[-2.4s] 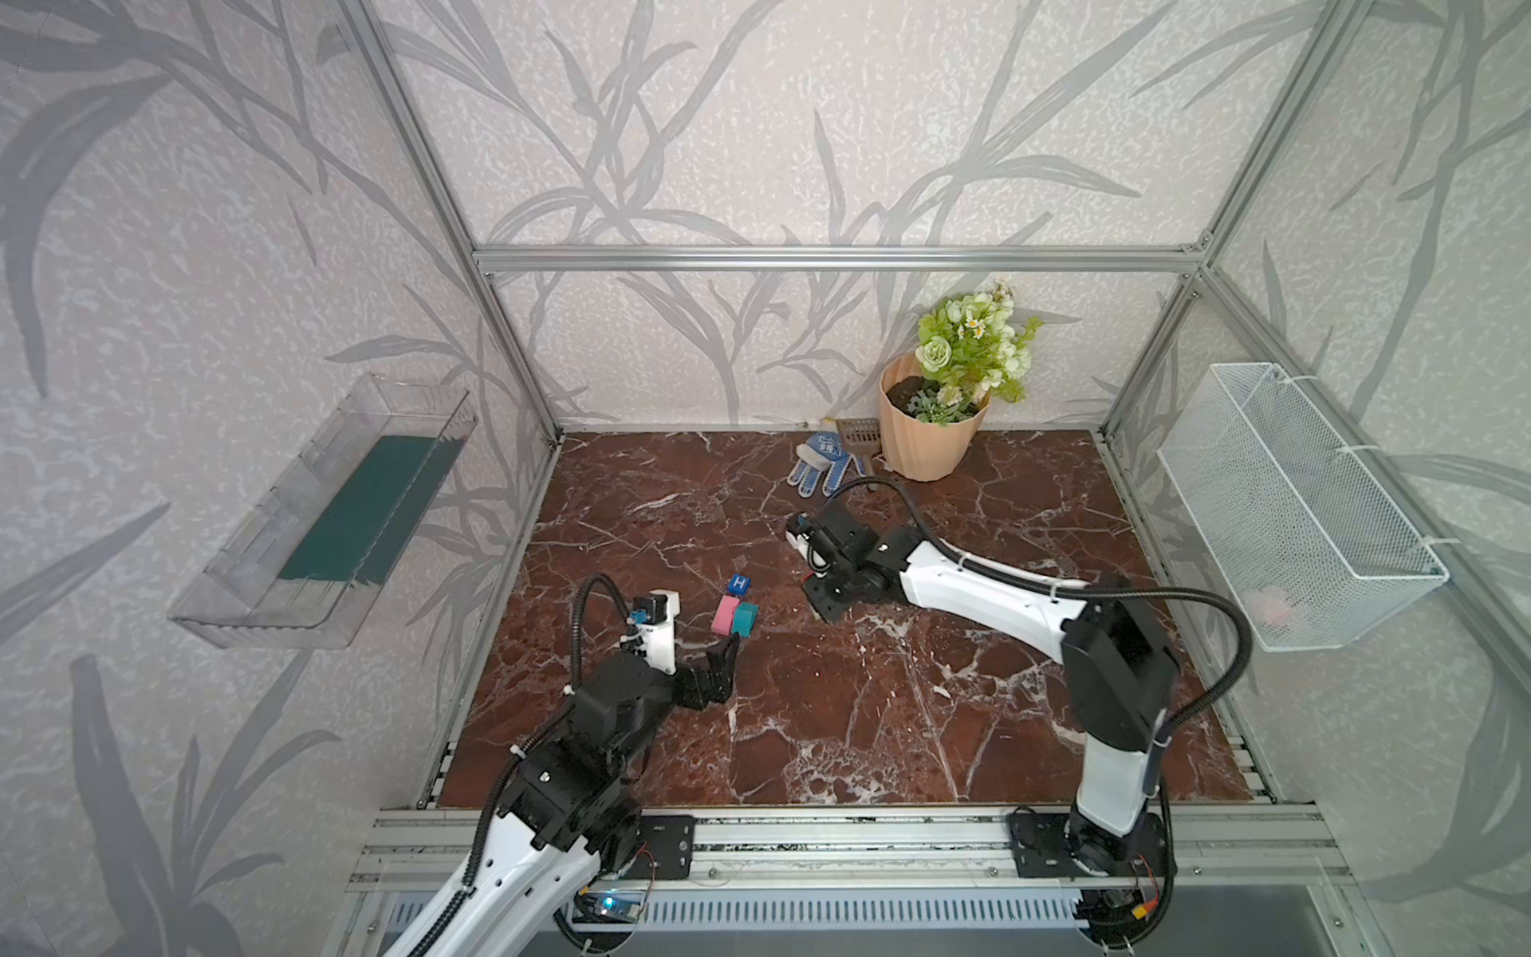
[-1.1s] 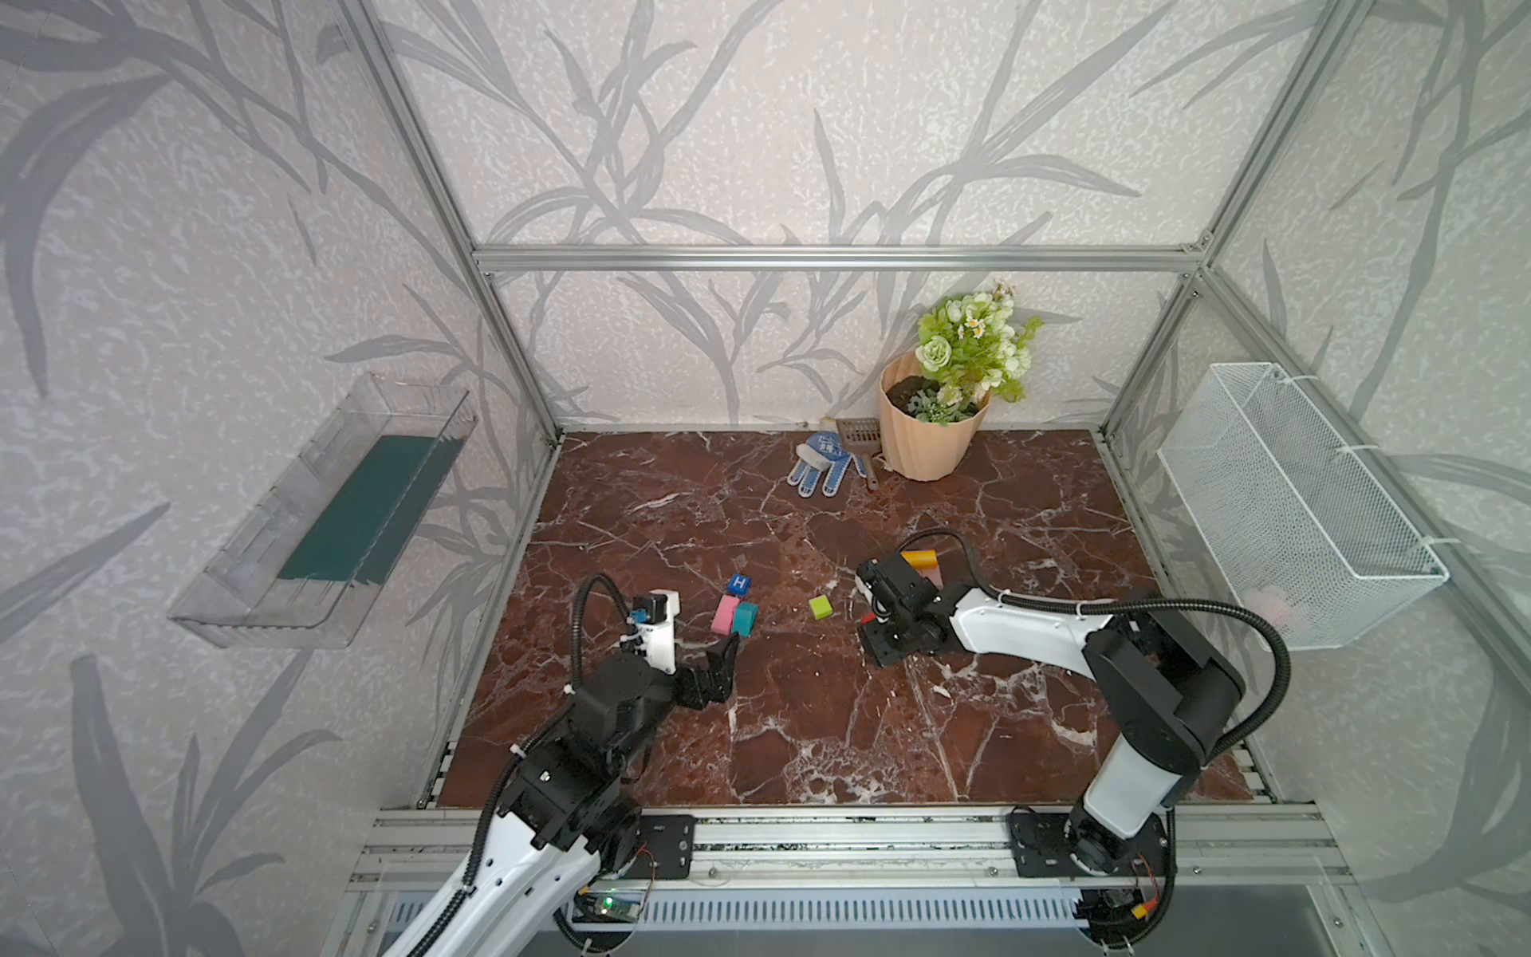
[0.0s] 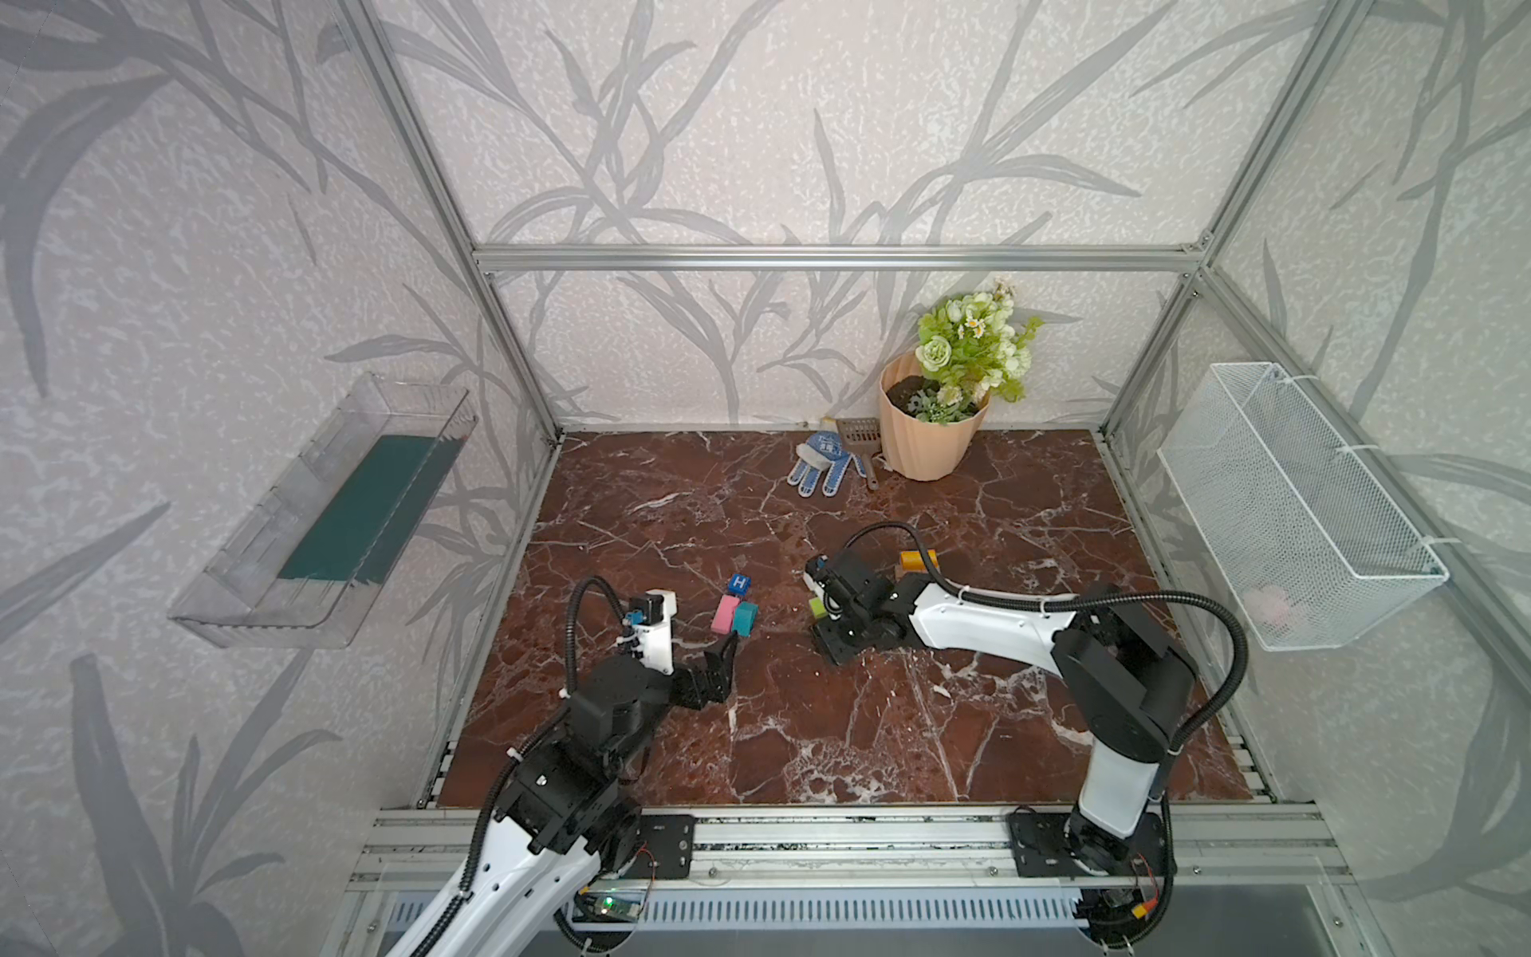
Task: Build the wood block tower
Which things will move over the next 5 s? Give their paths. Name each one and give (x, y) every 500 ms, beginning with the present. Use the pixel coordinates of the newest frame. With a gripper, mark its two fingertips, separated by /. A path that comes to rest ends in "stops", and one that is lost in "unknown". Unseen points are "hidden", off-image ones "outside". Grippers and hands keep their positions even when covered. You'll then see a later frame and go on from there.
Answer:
robot's right gripper: (815, 647)/(845, 630) (851, 656)/(892, 638) (832, 640)/(872, 625) (832, 637)/(867, 621) (832, 636)/(863, 622) (838, 641)/(868, 626) (850, 624)/(881, 610) (916, 603)/(950, 597) (923, 588)/(958, 584) (906, 572)/(940, 568) (907, 583)/(940, 578)

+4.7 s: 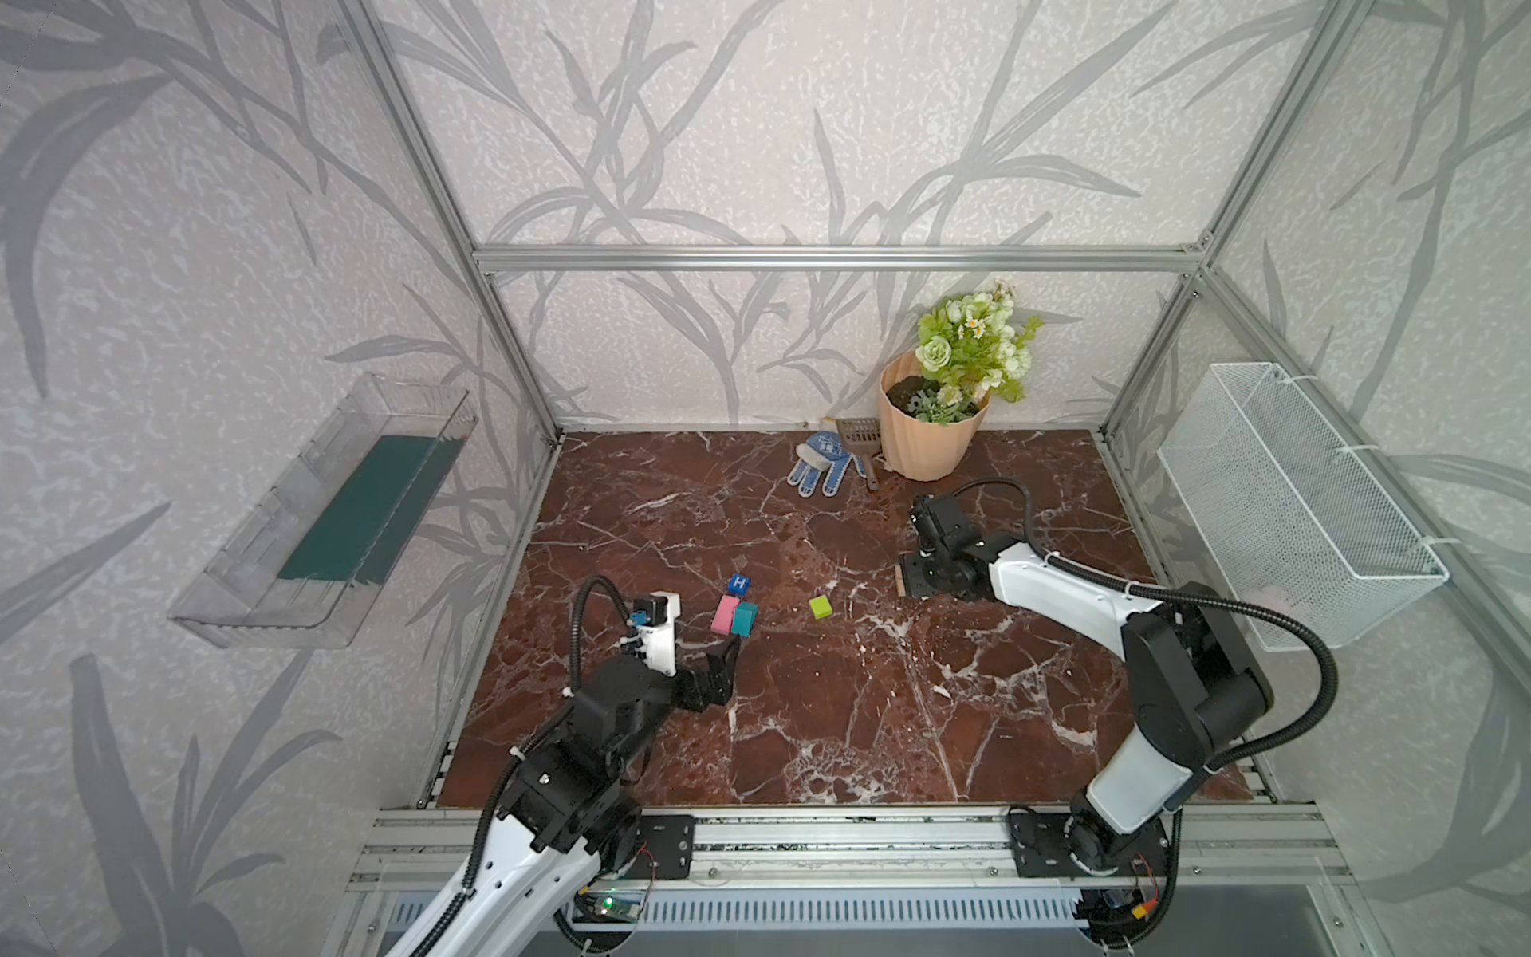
robot's right gripper: (907, 576)/(940, 571) (908, 584)/(941, 579) (906, 582)/(939, 577) (905, 577)/(938, 575) (906, 575)/(939, 574) (906, 578)/(939, 576) (905, 576)/(939, 574) (902, 576)/(943, 574) (902, 564)/(947, 562) (889, 528)/(929, 525) (881, 542)/(918, 538)

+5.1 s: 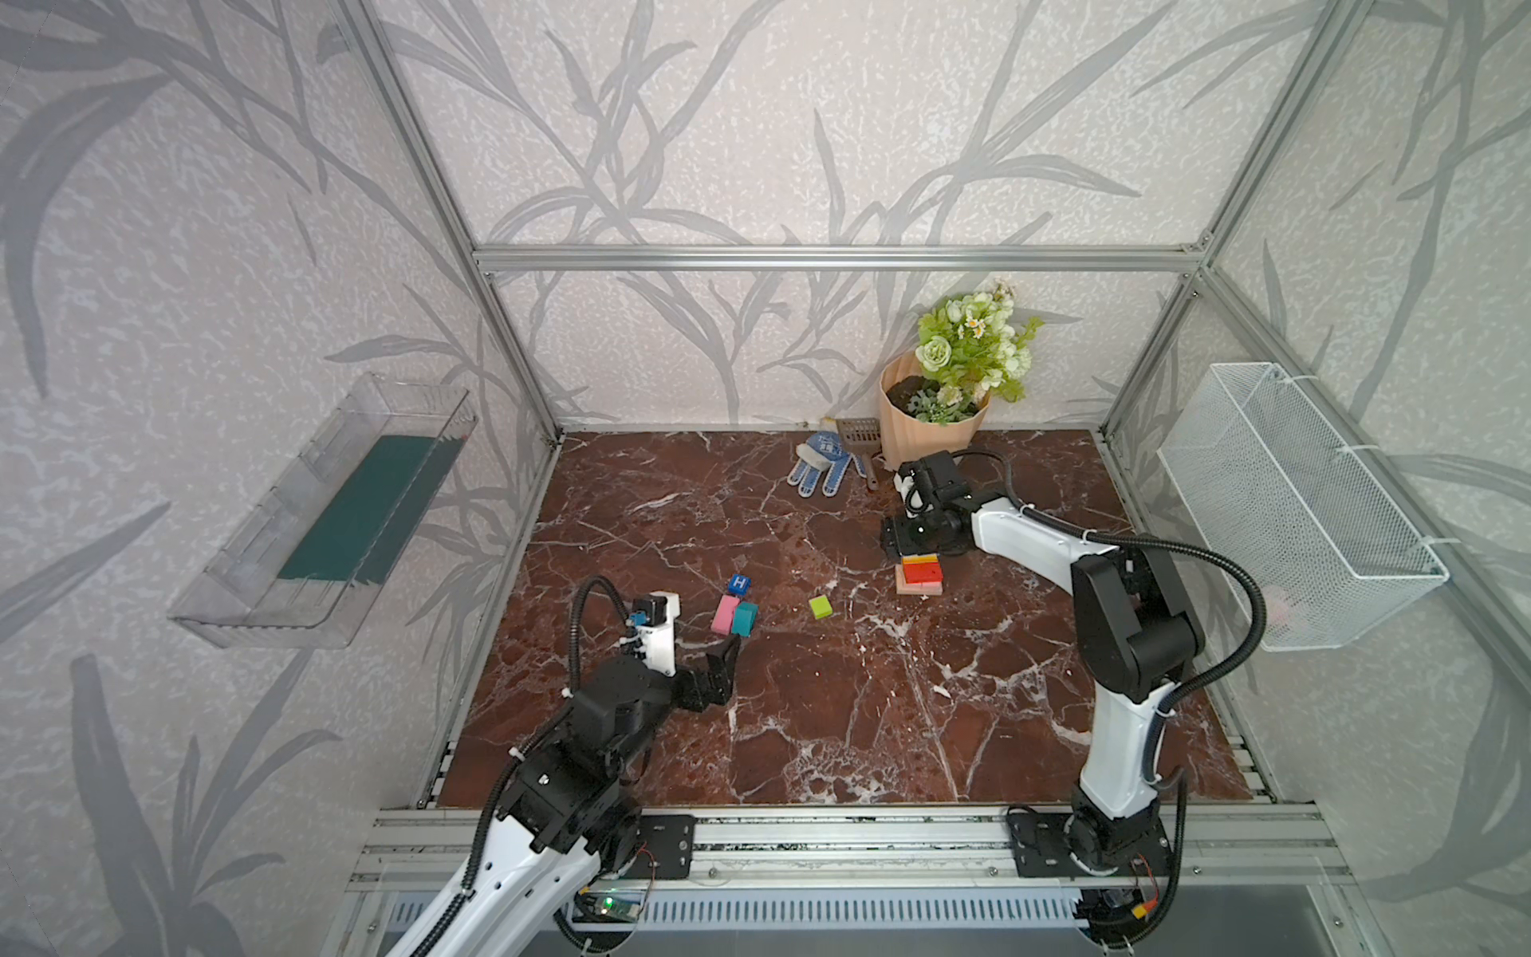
robot's right gripper: (881, 544)/(917, 540) (883, 547)/(920, 543) (888, 550)/(925, 546) (889, 552)/(927, 547) (899, 550)/(945, 547) (896, 561)/(943, 559) (897, 556)/(939, 556) (899, 558)/(938, 558) (901, 561)/(936, 560) (897, 560)/(938, 558) (900, 581)/(944, 578)

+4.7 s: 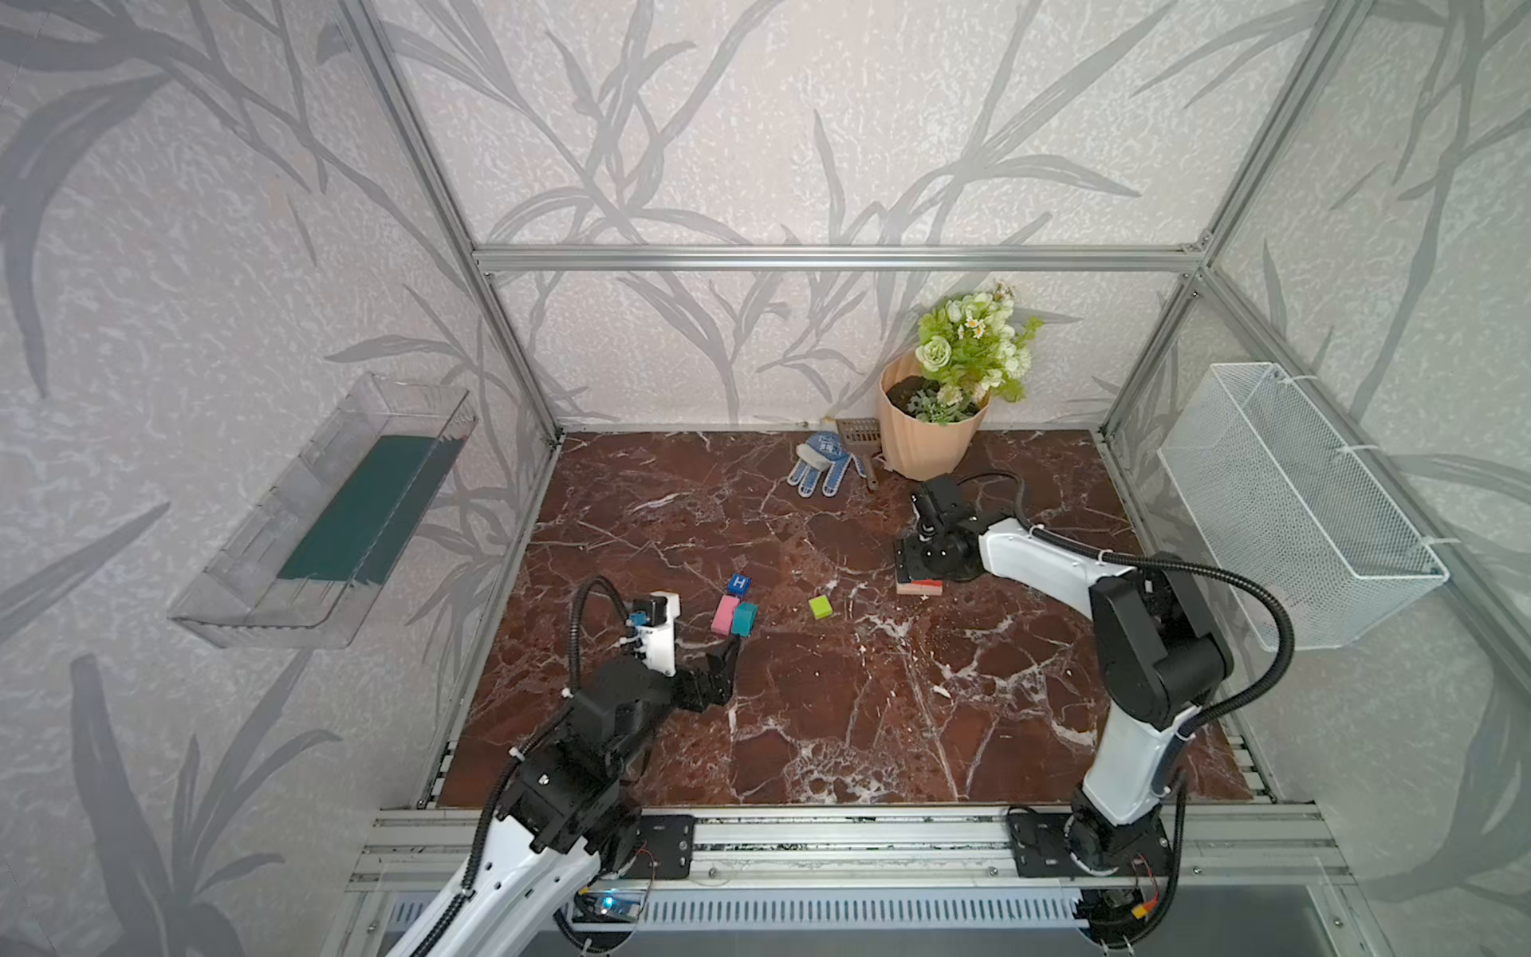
robot's left gripper: (680, 627)/(739, 638) (679, 627)/(738, 638) (679, 627)/(738, 639) (679, 627)/(738, 639) (679, 627)/(738, 639) (676, 627)/(735, 637) (634, 635)/(698, 631) stops
robot's right gripper: (898, 568)/(941, 565) (901, 581)/(943, 578) (903, 577)/(939, 575) (903, 571)/(939, 568) (898, 560)/(943, 555) (865, 584)/(910, 571) (738, 629)/(776, 606) (731, 626)/(766, 606) (744, 617)/(777, 599) (787, 601)/(820, 589) (757, 619)/(795, 600)

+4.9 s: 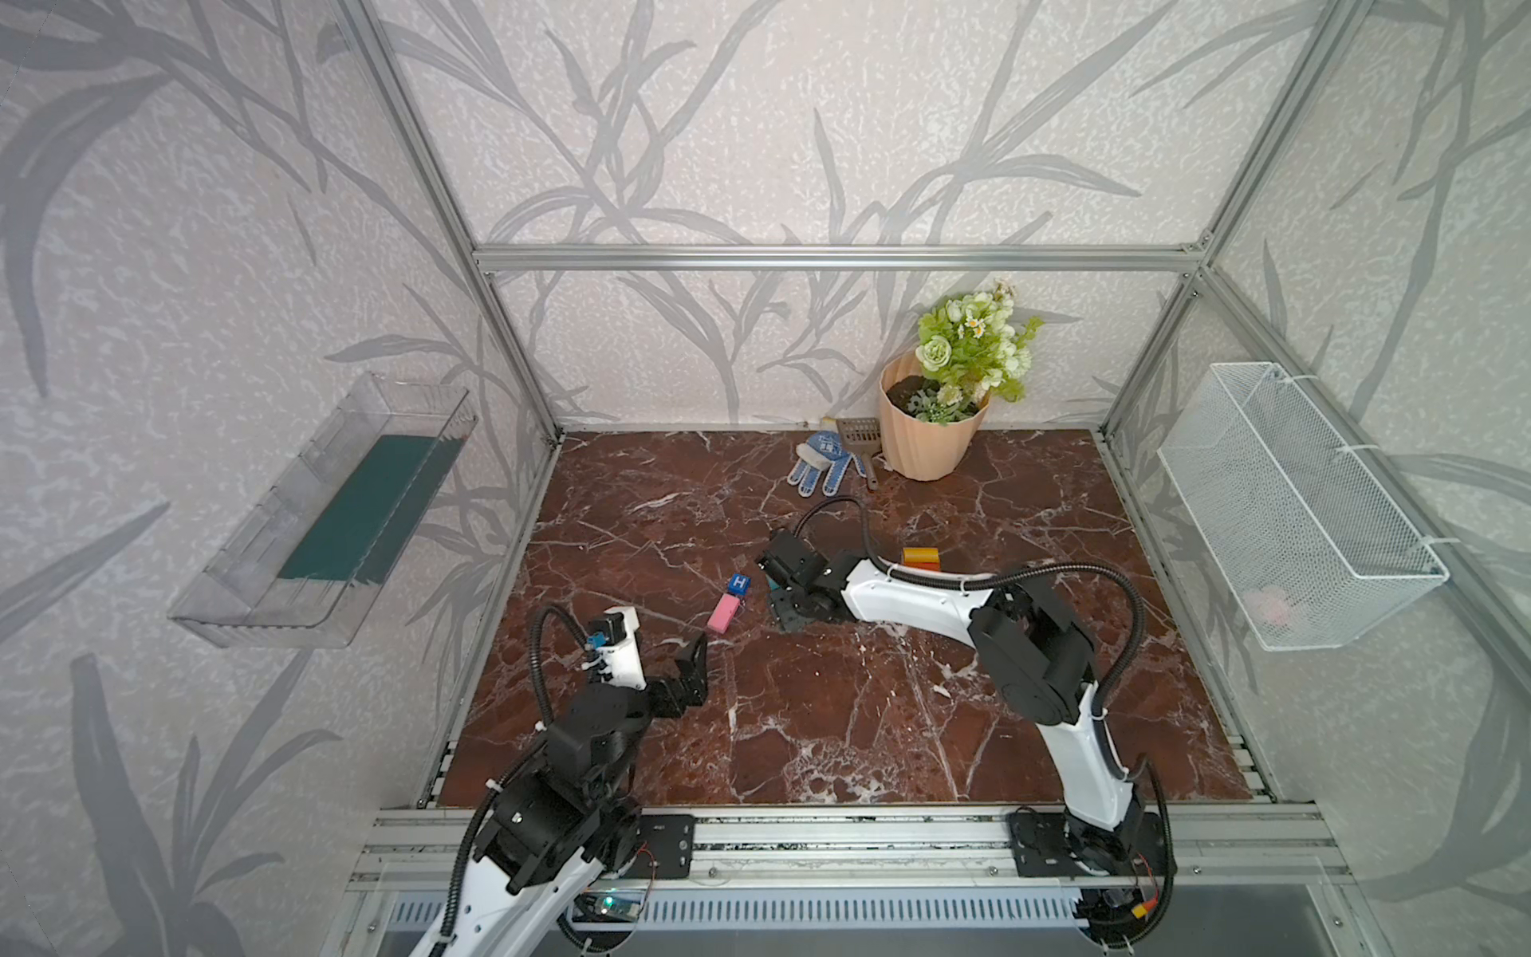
robot's left gripper: (642, 635)/(705, 635) (612, 645)/(675, 633) stops
robot's right gripper: (779, 611)/(815, 595) (691, 622)/(734, 601) (703, 623)/(745, 601) (726, 626)/(759, 610) (706, 588)/(746, 574) (720, 587)/(759, 574) (717, 586)/(752, 574) (710, 590)/(743, 578) (711, 586)/(739, 575) stops

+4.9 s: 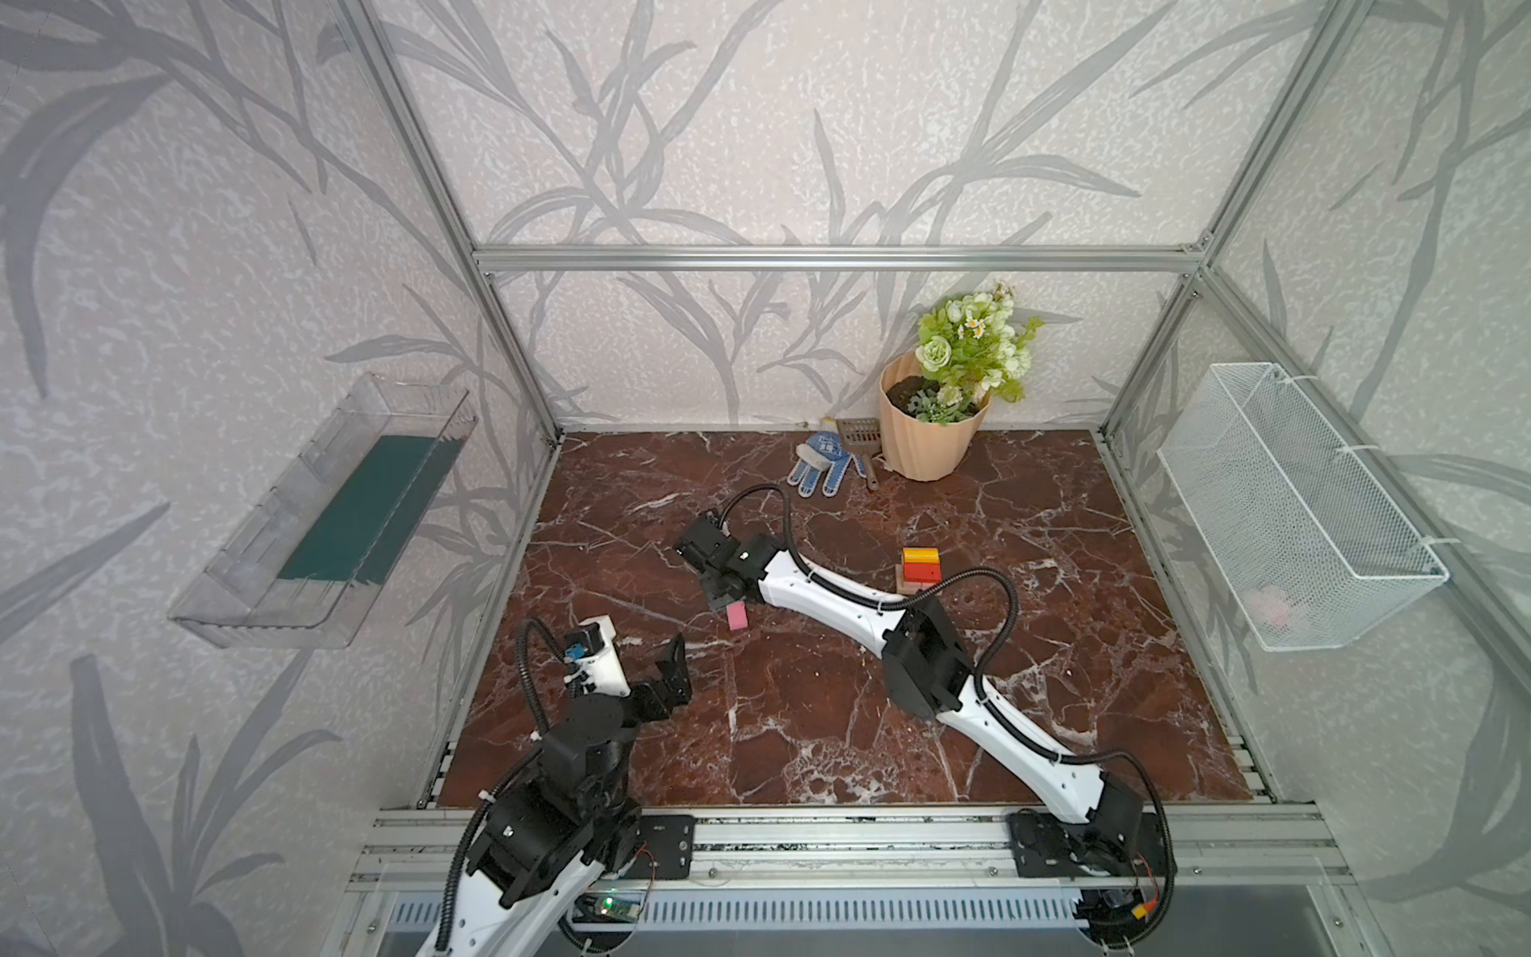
robot's left gripper: (619, 646)/(681, 636) (620, 646)/(682, 636) (621, 645)/(684, 636) (659, 634)/(719, 642) stops
robot's right gripper: (721, 584)/(737, 578) (744, 573)/(761, 566) (857, 555)/(875, 550) (910, 553)/(929, 551) (906, 548)/(924, 548) (877, 542)/(894, 542) (906, 559)/(923, 559) (920, 558)/(937, 558) (915, 543)/(932, 544) stops

